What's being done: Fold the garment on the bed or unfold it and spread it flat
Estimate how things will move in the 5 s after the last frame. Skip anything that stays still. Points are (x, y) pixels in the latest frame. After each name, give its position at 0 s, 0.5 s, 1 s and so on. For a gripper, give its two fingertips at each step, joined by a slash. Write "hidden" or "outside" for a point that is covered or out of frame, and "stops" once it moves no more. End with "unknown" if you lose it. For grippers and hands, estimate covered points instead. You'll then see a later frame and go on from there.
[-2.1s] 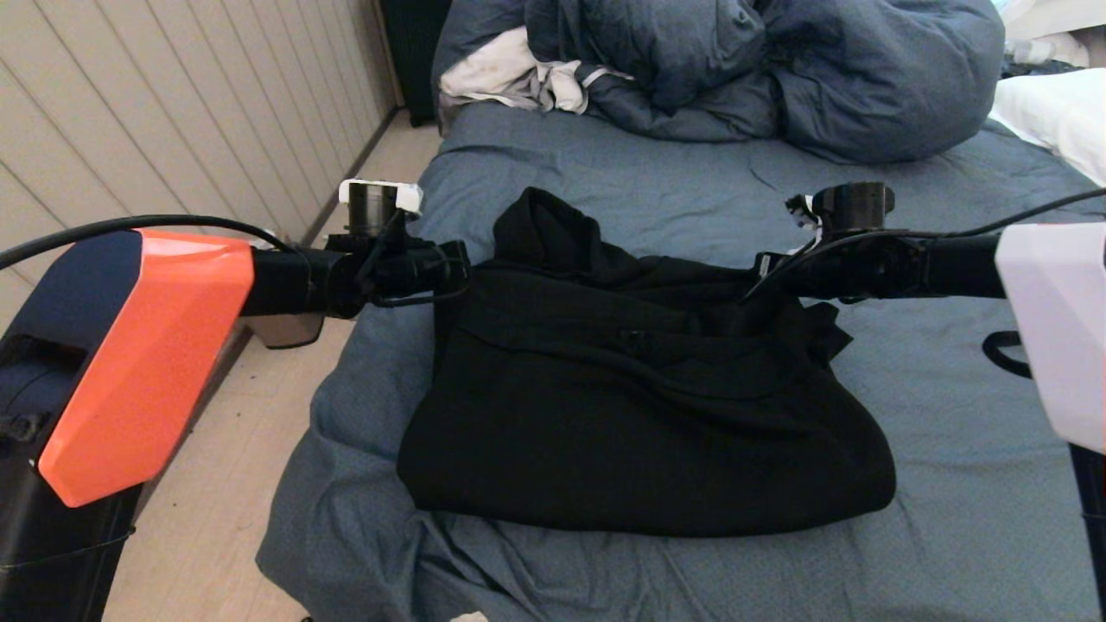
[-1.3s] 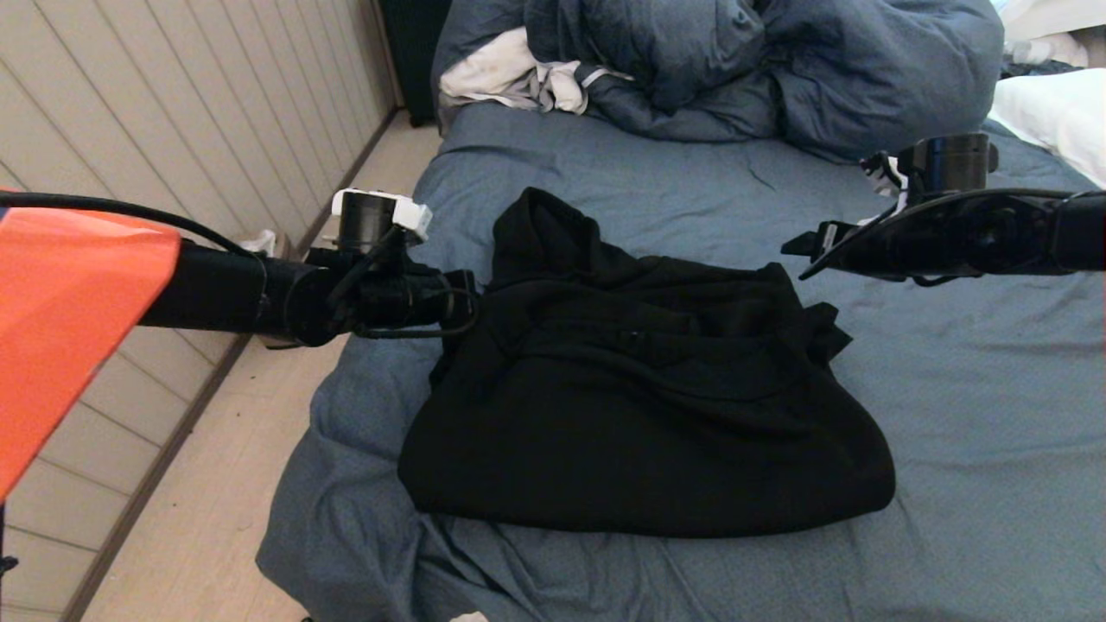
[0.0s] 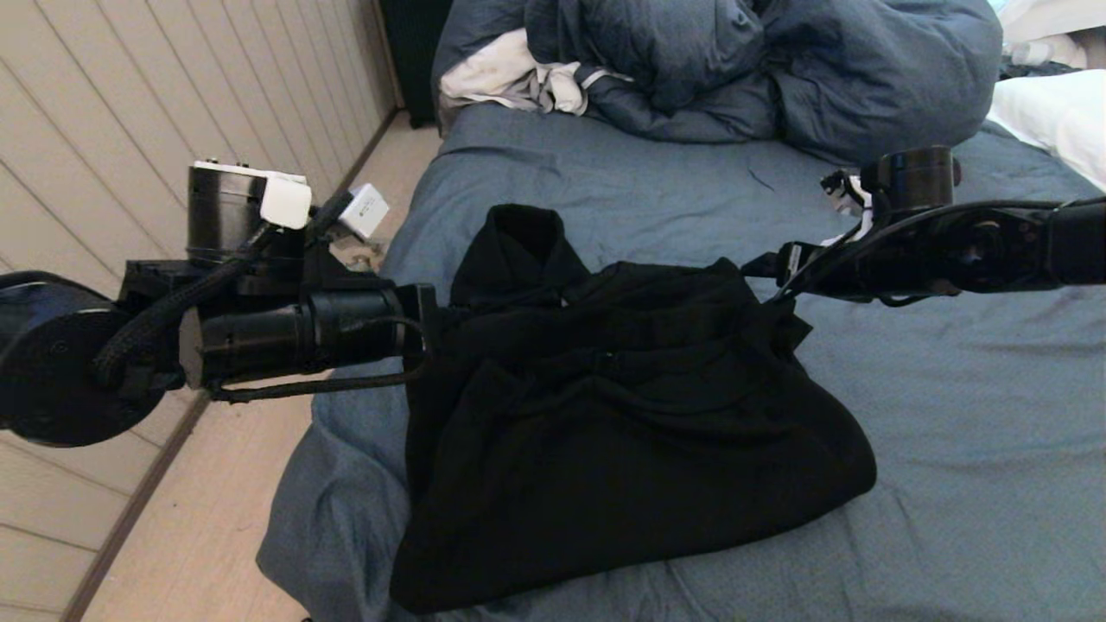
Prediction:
robot's left gripper: (468, 321)/(472, 320) (452, 304)/(455, 304) (406, 268)/(433, 261) (394, 299)/(446, 287) (406, 374)/(475, 370) (419, 362)/(485, 356) (413, 368)/(478, 360) (434, 377)/(469, 373) (443, 385)/(445, 384) (446, 436)/(447, 437) (442, 480)/(444, 480)
robot's right gripper: (740, 274)/(808, 287) (709, 285)/(749, 294) (715, 290)/(717, 291) (710, 282)/(712, 282) (709, 280)/(711, 280) (710, 278)/(712, 278) (709, 280)/(711, 280) (710, 278)/(712, 279) (710, 278)/(712, 278) (711, 277)/(713, 278) (715, 289)/(717, 290)

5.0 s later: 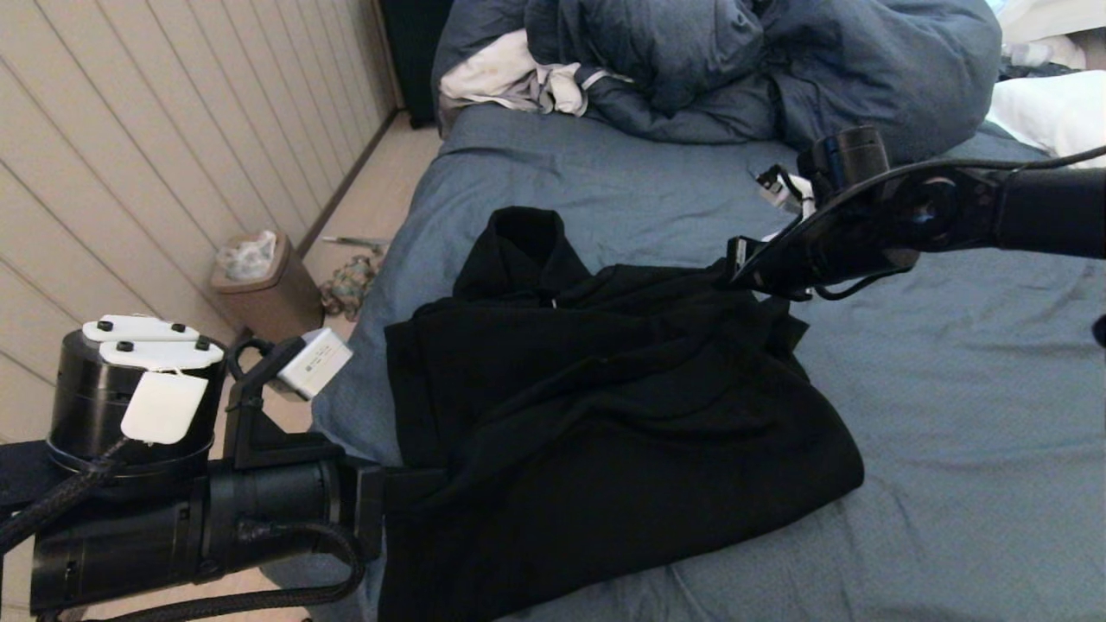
robot's left gripper: (442, 480)/(444, 480) (440, 503)/(441, 504) (405, 561)/(406, 562) (406, 559)/(408, 560) (406, 579)/(407, 580) (401, 581)/(402, 582) (401, 564)/(402, 565) (417, 551)/(419, 552) (420, 548)/(422, 549) (421, 551)/(422, 552) (408, 554)/(409, 555)
robot's right gripper: (715, 289)/(717, 290) (697, 319)/(699, 319) (685, 358)/(687, 358) (728, 400)/(730, 401) (778, 473)/(781, 473) (746, 376)/(770, 380) (697, 381)/(739, 377) (704, 409)/(741, 375) (694, 391)/(714, 374) (700, 388)/(701, 387) (733, 381)/(734, 380)

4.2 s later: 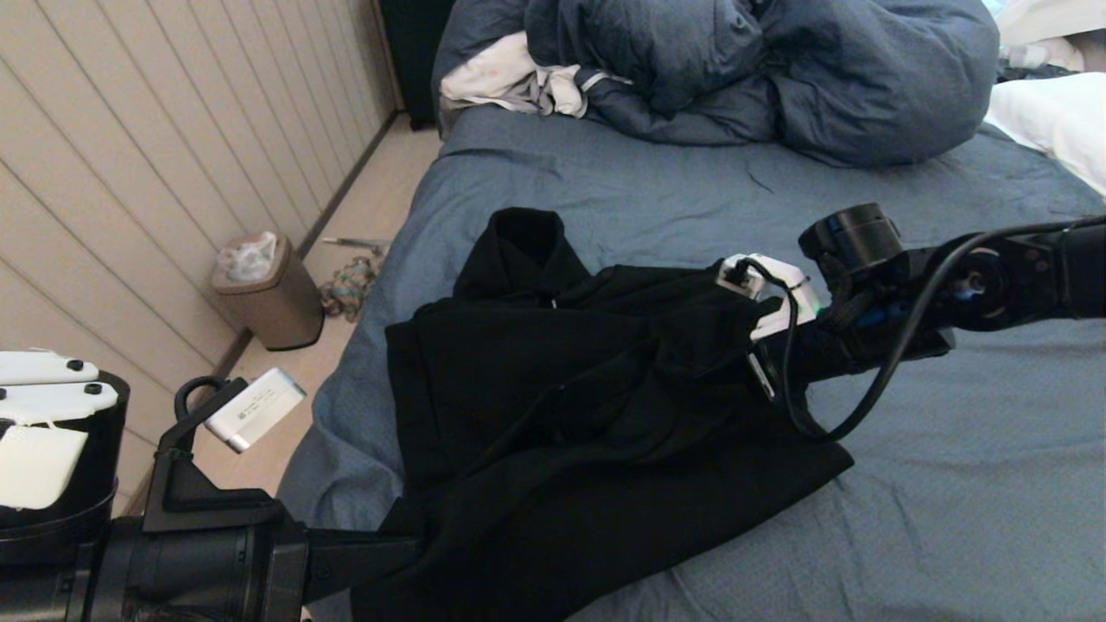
black zip hoodie: (594, 435) (597, 437) (599, 438) (602, 440) (616, 450) (619, 456) stops
robot's left gripper: (421, 550)/(422, 550) (420, 548)/(421, 549) (386, 585)/(387, 586) outside outside outside outside outside outside (365, 589)/outside (433, 350)/(435, 350)
robot's right gripper: (701, 387)/(703, 385) (702, 377)/(703, 376) (773, 403)/(774, 402) (864, 510)/(865, 508) (874, 564)/(875, 561) (863, 598)/(864, 596) outside outside outside/(881, 619) (843, 509)/(865, 493) (791, 324)/(793, 324)

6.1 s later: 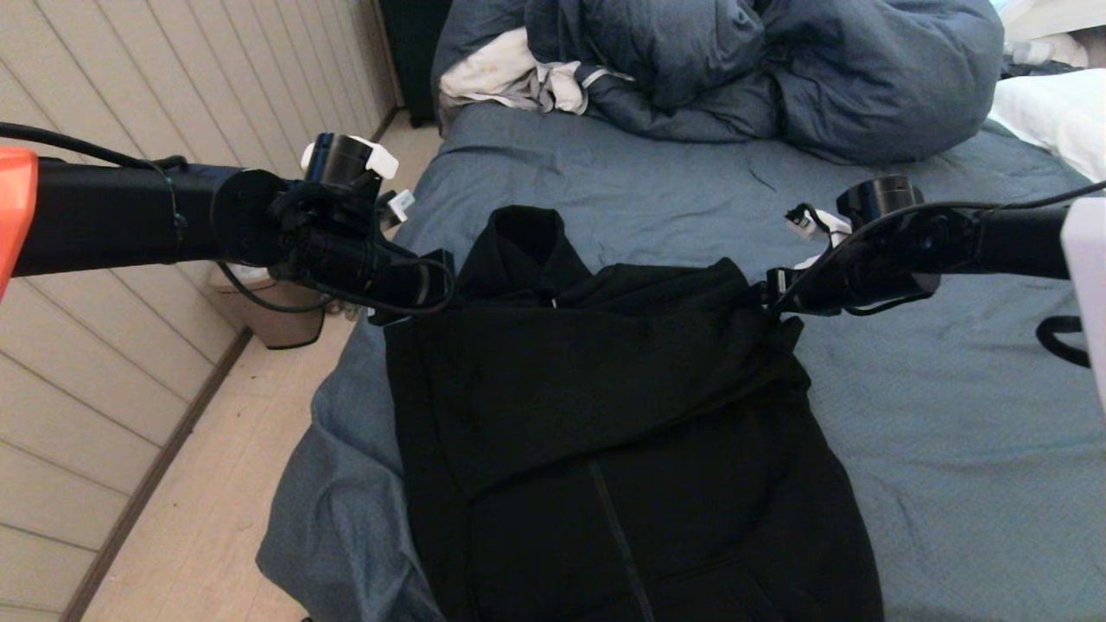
black zip hoodie: (622, 463) (622, 463) (622, 463) (633, 458) (651, 454) stops
robot's left gripper: (463, 310)/(465, 309) (469, 315)/(470, 314) (471, 316)/(472, 315) (472, 313)/(473, 313) (470, 307)/(472, 307) (469, 306)/(471, 306) (471, 302)/(473, 302) (557, 318)/(559, 317) (661, 370)/(662, 371) (660, 389)/(662, 389) (660, 390)/(662, 391)
robot's right gripper: (731, 307)/(771, 311) (715, 315)/(750, 321) (726, 320)/(730, 320) (769, 293)/(773, 295) (800, 287)/(804, 288) (809, 287)/(817, 289) (795, 273)/(832, 285) (828, 258)/(830, 258) (811, 283)/(813, 284) (832, 313)/(870, 314) (805, 347)/(856, 343)

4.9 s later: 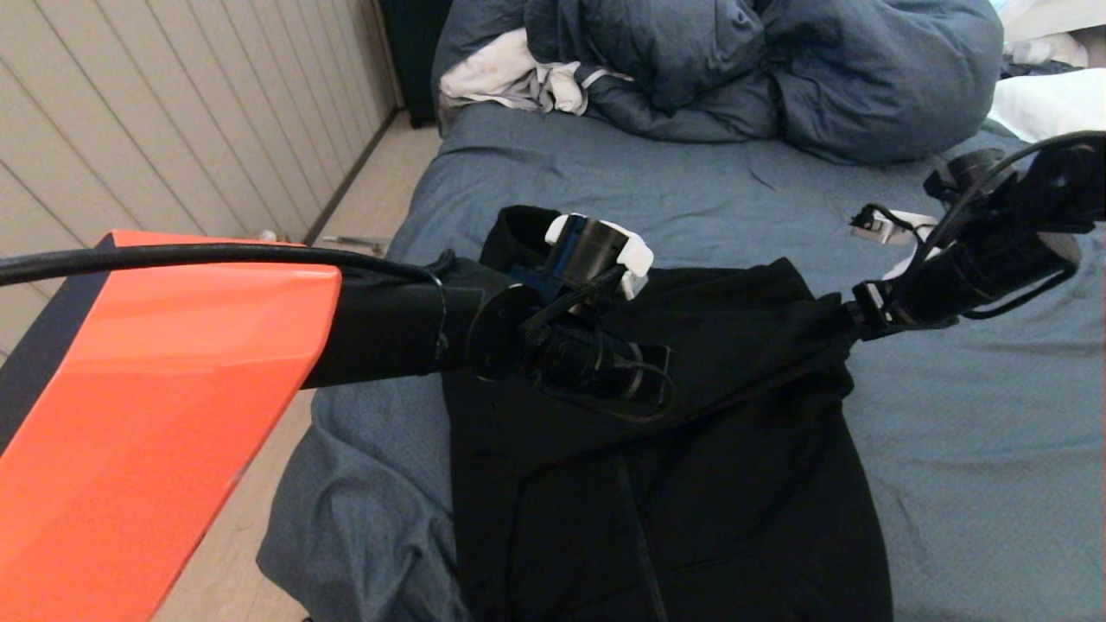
robot's right gripper: (812, 343)/(863, 339) (789, 363)/(820, 361) (814, 338)/(816, 338) (816, 330)/(834, 328) (778, 349)/(814, 343) (806, 334)/(810, 334) (832, 311)/(836, 311) (796, 318)/(830, 311) (769, 340)/(812, 330) (781, 350)/(784, 349) (757, 309)/(761, 309)

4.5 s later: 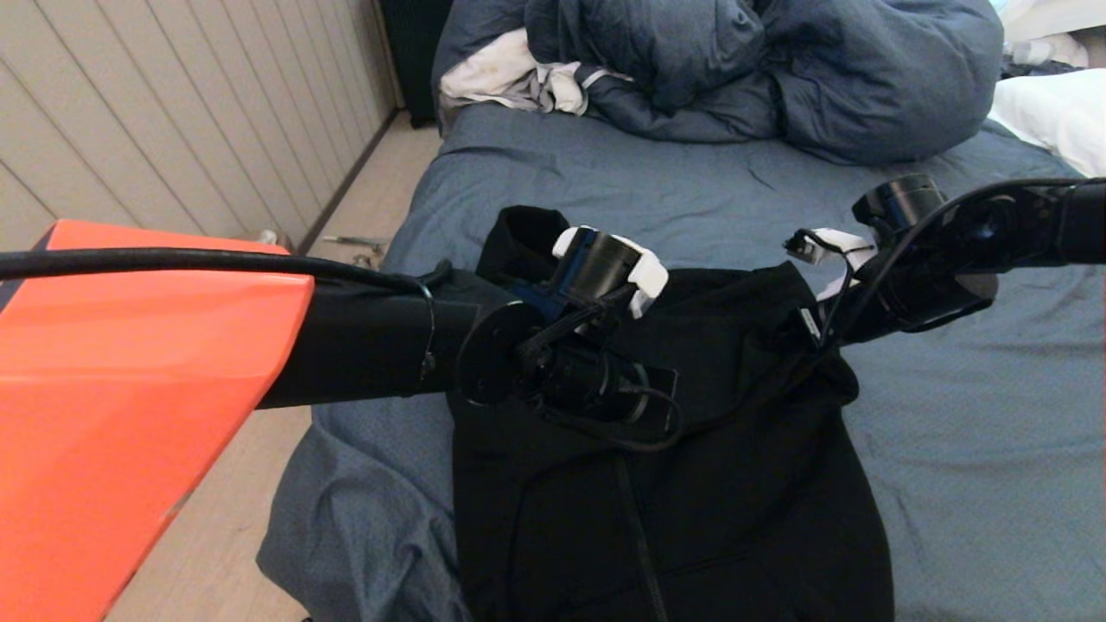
black zip hoodie: (658, 458) (657, 455) (655, 453) (655, 453) (655, 453) (655, 453) (655, 453) (655, 453) (653, 453) (632, 449) (594, 441)
robot's left gripper: (661, 410)/(662, 411) (659, 388)/(661, 388) (622, 374)/(624, 374) (656, 371)/(658, 371) (633, 347)/(689, 355) (589, 319)/(661, 324) (617, 314)/(633, 315) (623, 312)/(626, 312) (592, 284)/(595, 284) (375, 209)/(378, 208) (230, 237)/(233, 236)
robot's right gripper: (781, 350)/(784, 349) (750, 303)/(754, 303) (647, 244)/(651, 245) (620, 241)/(624, 241) (621, 240)/(625, 241) (624, 235)/(628, 236) (624, 243)/(629, 244) (616, 245)/(643, 248) (683, 170)/(740, 188) (742, 199)/(804, 225) (735, 197)/(800, 224)

